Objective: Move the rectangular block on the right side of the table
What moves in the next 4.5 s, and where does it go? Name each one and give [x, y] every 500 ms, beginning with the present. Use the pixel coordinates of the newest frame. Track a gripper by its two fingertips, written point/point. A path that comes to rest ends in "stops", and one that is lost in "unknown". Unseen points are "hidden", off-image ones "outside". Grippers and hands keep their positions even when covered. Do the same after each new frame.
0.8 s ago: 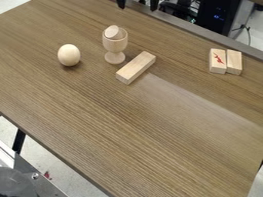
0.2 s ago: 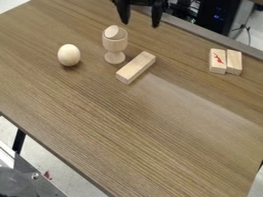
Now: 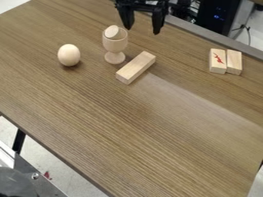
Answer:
long rectangular wooden block: [136, 67] [136, 67] [136, 67] [137, 70] [137, 72] [143, 74] [152, 77] [161, 79] [170, 100] [177, 111]
wooden egg cup: [115, 45] [114, 45] [113, 44] [101, 46] [90, 47] [85, 48] [84, 49] [84, 49] [85, 48] [86, 48]
small wooden cylinder: [114, 35] [113, 34] [112, 33] [112, 43] [112, 53] [113, 57] stops
wooden ball: [69, 55] [69, 55] [69, 55] [68, 55] [66, 56] [64, 56] [62, 57] [59, 57] [63, 56] [66, 56]
black robot gripper: [129, 29]/[156, 34] [128, 47]/[151, 55] [129, 50]/[151, 60] [130, 57]/[151, 67] [130, 64]/[152, 75] [136, 69]/[156, 79] [144, 73]/[165, 80] [152, 77]/[173, 81] [162, 97]/[182, 102] [166, 104]/[190, 113]

